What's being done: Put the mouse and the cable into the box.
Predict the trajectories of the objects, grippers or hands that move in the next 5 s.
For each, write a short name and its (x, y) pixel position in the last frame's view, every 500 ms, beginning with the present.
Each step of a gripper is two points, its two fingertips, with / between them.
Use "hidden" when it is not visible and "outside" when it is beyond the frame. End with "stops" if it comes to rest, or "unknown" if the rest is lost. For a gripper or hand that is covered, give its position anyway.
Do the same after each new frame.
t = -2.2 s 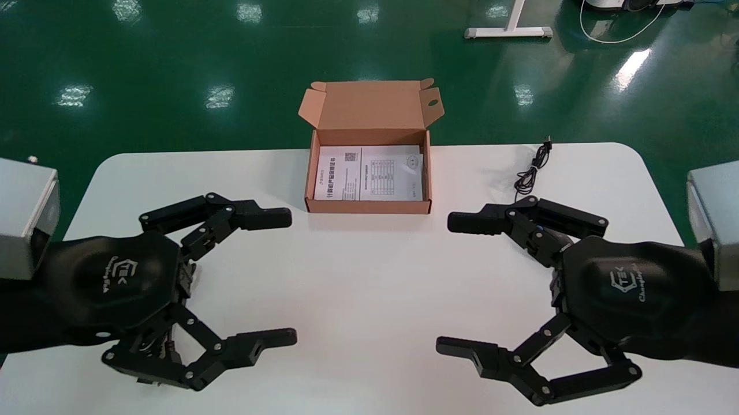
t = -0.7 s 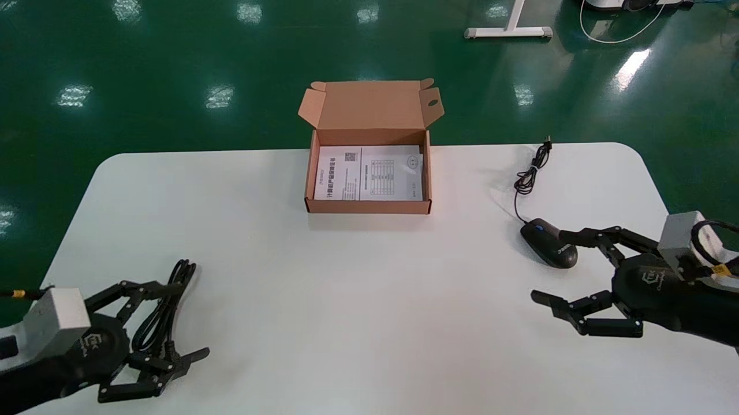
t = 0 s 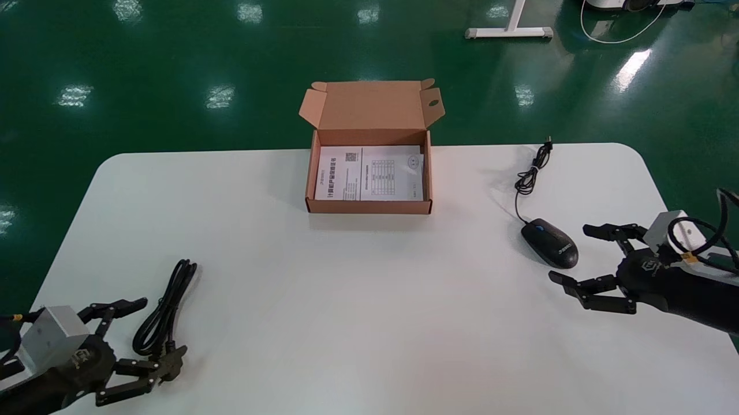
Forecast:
black wired mouse: (546, 235) (546, 235) (546, 235) (546, 235) (546, 235) (546, 235) (546, 235) (546, 235) (546, 235) (545, 233) (543, 186)
coiled black power cable: (164, 320) (164, 320) (164, 320) (164, 320) (163, 321) (163, 322) (164, 324) (165, 327) (166, 329) (166, 329) (173, 307)
robot's left gripper: (171, 345)/(142, 306) (157, 335)/(123, 302) (187, 335)/(156, 302) (197, 350)/(168, 316) (191, 340)/(161, 306) (172, 336)/(141, 301) (170, 348)/(139, 313) (171, 357)/(140, 323) (172, 358)/(142, 325) (172, 354)/(146, 325) (173, 341)/(159, 325)
robot's right gripper: (555, 263)/(583, 230) (541, 250)/(570, 220) (535, 239)/(566, 211) (539, 239)/(570, 212) (539, 248)/(570, 221) (543, 255)/(573, 228) (537, 251)/(567, 225) (536, 255)/(567, 231) (537, 256)/(568, 233) (537, 253)/(562, 233) (540, 241)/(558, 228)

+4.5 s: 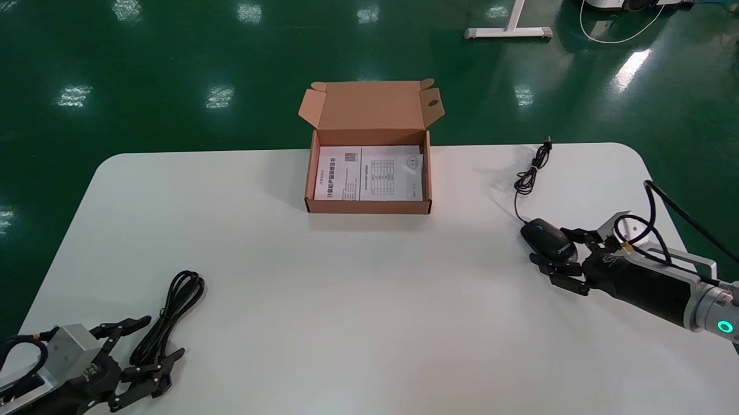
black wired mouse: (545, 233) (543, 186) (541, 140) (509, 86) (442, 65) (406, 105) (394, 134) (388, 153) (387, 161) (378, 172) (363, 187)
coiled black power cable: (166, 329) (173, 307) (180, 285) (194, 256) (213, 195) (225, 127) (237, 104) (256, 92) (272, 92) (309, 91) (362, 90)
robot's left gripper: (172, 354)/(146, 325) (173, 341)/(159, 325) (175, 302)/(170, 296) (177, 259)/(174, 255) (203, 198)/(200, 193) (211, 124)/(209, 119) (222, 105)/(220, 100) (241, 92)/(239, 86) (256, 95)/(255, 89) (291, 89)/(290, 84) (351, 92)/(351, 87)
robot's right gripper: (537, 253)/(562, 233) (540, 241)/(558, 228) (545, 186)/(563, 172) (516, 102)/(536, 84) (446, 72)/(465, 49) (410, 127)/(425, 104) (401, 141)/(415, 119) (391, 163)/(404, 143) (394, 171)/(407, 151) (395, 173)/(410, 149) (440, 158)/(463, 125)

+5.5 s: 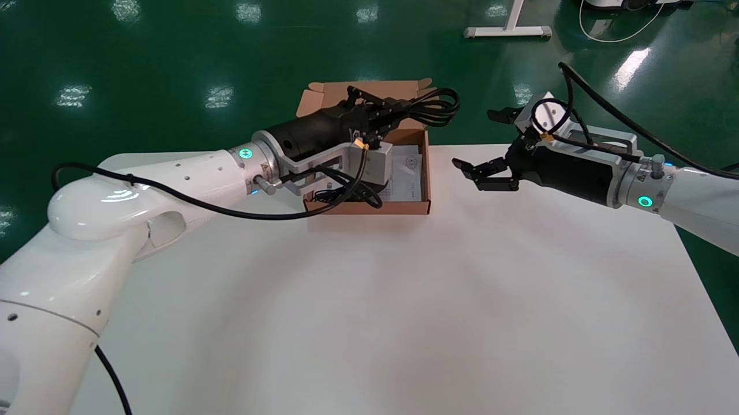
coiled black power cable: (411, 115) (390, 130) (382, 149) stops
robot's left gripper: (390, 108)/(391, 104) (376, 127)/(376, 123) (373, 138)/(374, 133) (361, 101)/(362, 88) (344, 75)/(339, 40) (336, 101)/(314, 44) (328, 148)/(300, 81) (313, 228)/(293, 151) (286, 334)/(283, 239) stops
robot's right gripper: (458, 155)/(486, 119) (458, 155)/(486, 118) (459, 155)/(487, 118) (463, 128)/(494, 91) (494, 66)/(536, 35) (511, 51)/(556, 17) (507, 77)/(547, 33) (485, 157)/(512, 96) (463, 303)/(471, 213) (462, 334)/(466, 237) (462, 321)/(468, 227)

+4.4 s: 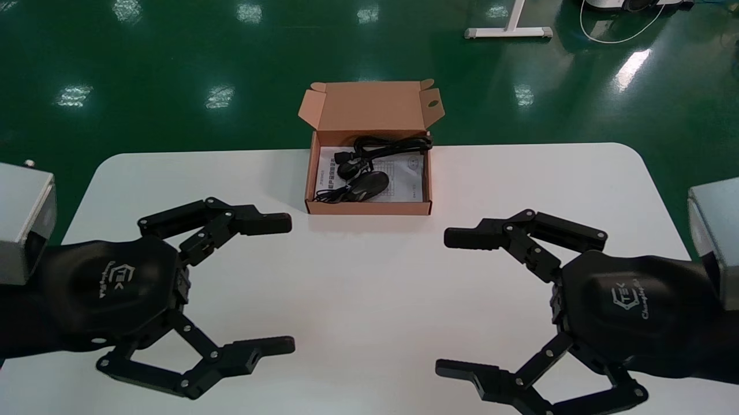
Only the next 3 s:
robot's right gripper: (462, 339)/(465, 241) (462, 322)/(467, 228) (462, 319)/(468, 225) stops

